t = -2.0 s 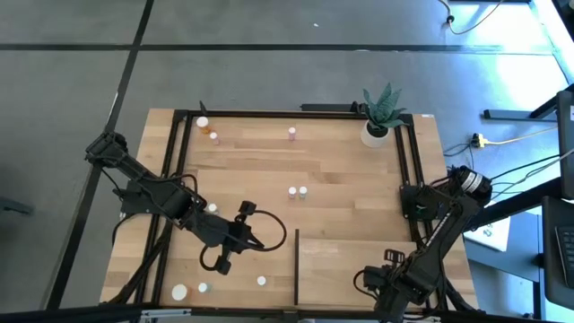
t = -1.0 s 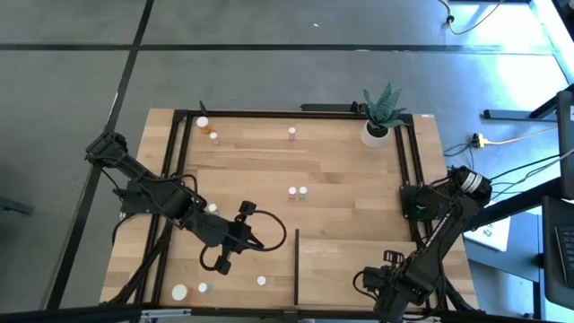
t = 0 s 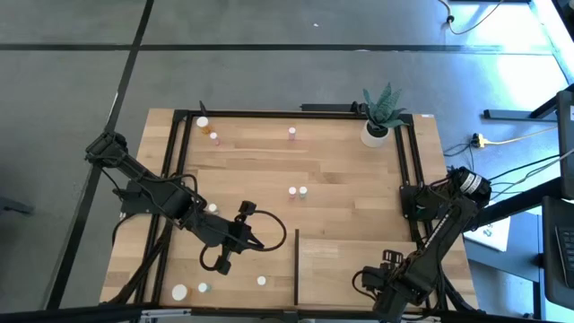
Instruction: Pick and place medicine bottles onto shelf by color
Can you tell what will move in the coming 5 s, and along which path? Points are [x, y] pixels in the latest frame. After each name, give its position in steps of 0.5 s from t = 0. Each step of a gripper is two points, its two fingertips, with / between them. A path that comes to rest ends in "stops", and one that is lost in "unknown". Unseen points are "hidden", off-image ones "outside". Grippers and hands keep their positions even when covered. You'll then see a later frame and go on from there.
robot's left gripper: [263, 247]/[263, 247] [263, 247]/[263, 247] [263, 247]/[263, 247] [265, 241]/[265, 241] [262, 210]/[262, 210] [260, 170]/[260, 170] [262, 171]/[262, 171] [268, 178]/[268, 178] [272, 185]/[272, 185] stops
robot's right gripper: [382, 295]/[384, 281] [380, 294]/[382, 280] [375, 290]/[378, 277] [348, 271]/[351, 258] [310, 219]/[314, 205] [318, 186]/[324, 172] [321, 197]/[325, 183] [321, 196]/[324, 183] [317, 192]/[320, 180] [311, 195]/[313, 182] [304, 193]/[306, 180]

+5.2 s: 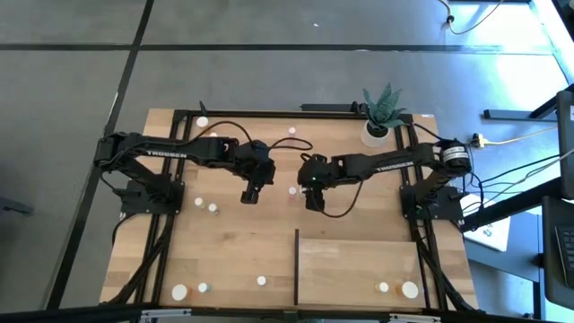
green bottle with white cap: [303, 192] [303, 192] [303, 192] [303, 192] [303, 192] hidden hidden hidden hidden [346, 258] hidden
robot's left gripper: [272, 184]/[272, 184] [272, 184]/[272, 184] [271, 185]/[271, 185] [271, 185]/[271, 185] [271, 185]/[271, 185] [271, 185]/[271, 185] [271, 185]/[271, 185] [271, 189]/[271, 189] [280, 205]/[280, 205] [281, 233]/[281, 233] [281, 241]/[281, 241]
robot's right gripper: [303, 193]/[305, 180] [303, 195]/[304, 183] [304, 198]/[304, 186] [302, 197]/[302, 186] [302, 195]/[302, 188] [301, 193]/[302, 186] [304, 193]/[304, 186] [319, 207]/[319, 199] [331, 239]/[330, 230] [344, 263]/[344, 254] [350, 279]/[349, 271]

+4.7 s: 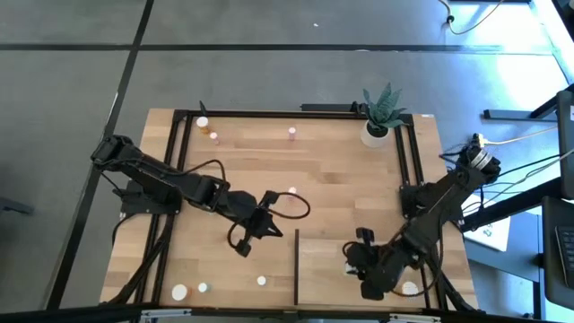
green bottle with white cap: [350, 269] hidden hidden [350, 285] [350, 285] [350, 285] hidden hidden [348, 281] stops
robot's right gripper: [348, 273]/[348, 264] [349, 283]/[348, 274] [348, 285]/[348, 277] [349, 288]/[348, 277] [349, 290]/[348, 278] [348, 290]/[347, 278] [347, 294]/[345, 281] [345, 282]/[344, 269] [346, 256]/[348, 244] [347, 266]/[348, 254] [347, 269]/[347, 258]

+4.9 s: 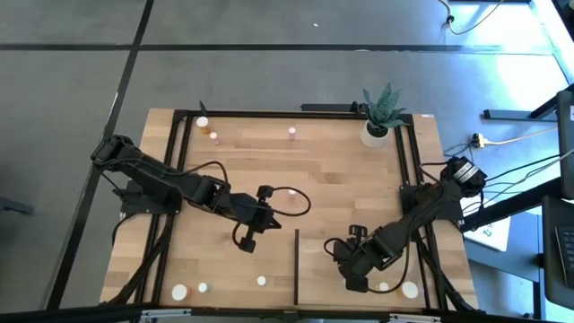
robot's left gripper: [281, 227]/[281, 227] [278, 236]/[278, 236] [278, 236]/[278, 236] [278, 236]/[278, 236] [278, 236]/[278, 236] [278, 234]/[278, 234] [280, 208]/[280, 208] [284, 194]/[284, 194] [285, 195]/[285, 195] [285, 195]/[285, 195] [285, 183]/[285, 183]
robot's right gripper: [346, 267]/[347, 256] [345, 271]/[346, 260] [344, 275]/[344, 263] [346, 279]/[346, 267] [348, 280]/[348, 269] [346, 271]/[346, 259] [342, 245]/[343, 233] [330, 208]/[334, 197] [328, 194]/[332, 183] stops

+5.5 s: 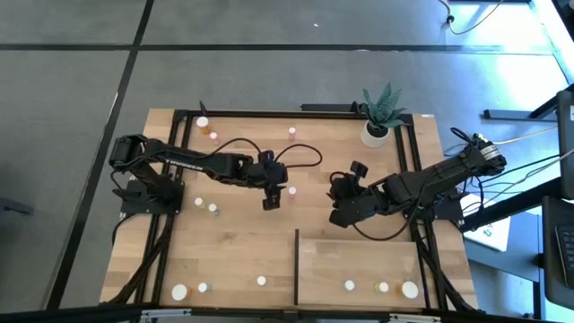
robot's left gripper: [284, 178]/[285, 188] [289, 176]/[290, 192] [288, 174]/[289, 193] [291, 176]/[291, 196] [294, 179]/[293, 198] [296, 181]/[295, 199] [296, 184]/[295, 196] [296, 187]/[295, 193] [295, 184]/[295, 191] [290, 175]/[290, 181] [289, 180]/[289, 188]

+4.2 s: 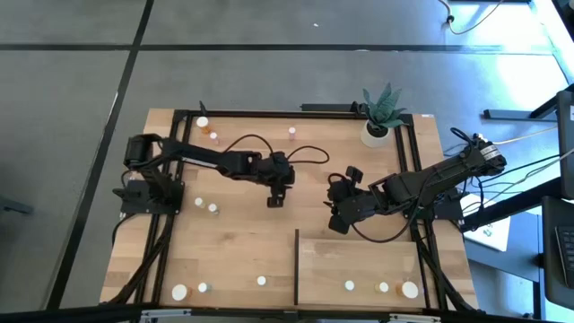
pink bottle with white cap: hidden hidden hidden [294, 218] [306, 241] [317, 265] hidden hidden hidden hidden hidden
robot's left gripper: [291, 181]/[291, 187] [288, 175]/[288, 182] [293, 188]/[292, 196] [304, 218]/[303, 227] [321, 252]/[319, 261] [321, 268]/[319, 277] [319, 249]/[318, 258] [319, 242]/[317, 251] stops
robot's right gripper: [324, 202]/[328, 191] [323, 203]/[327, 192] [323, 203]/[326, 192] [326, 224]/[327, 212] [343, 238]/[341, 225] [346, 244]/[343, 230] [346, 244]/[343, 230] [348, 248]/[345, 234] [347, 248]/[344, 235] [330, 244]/[329, 231] [322, 244]/[321, 231]

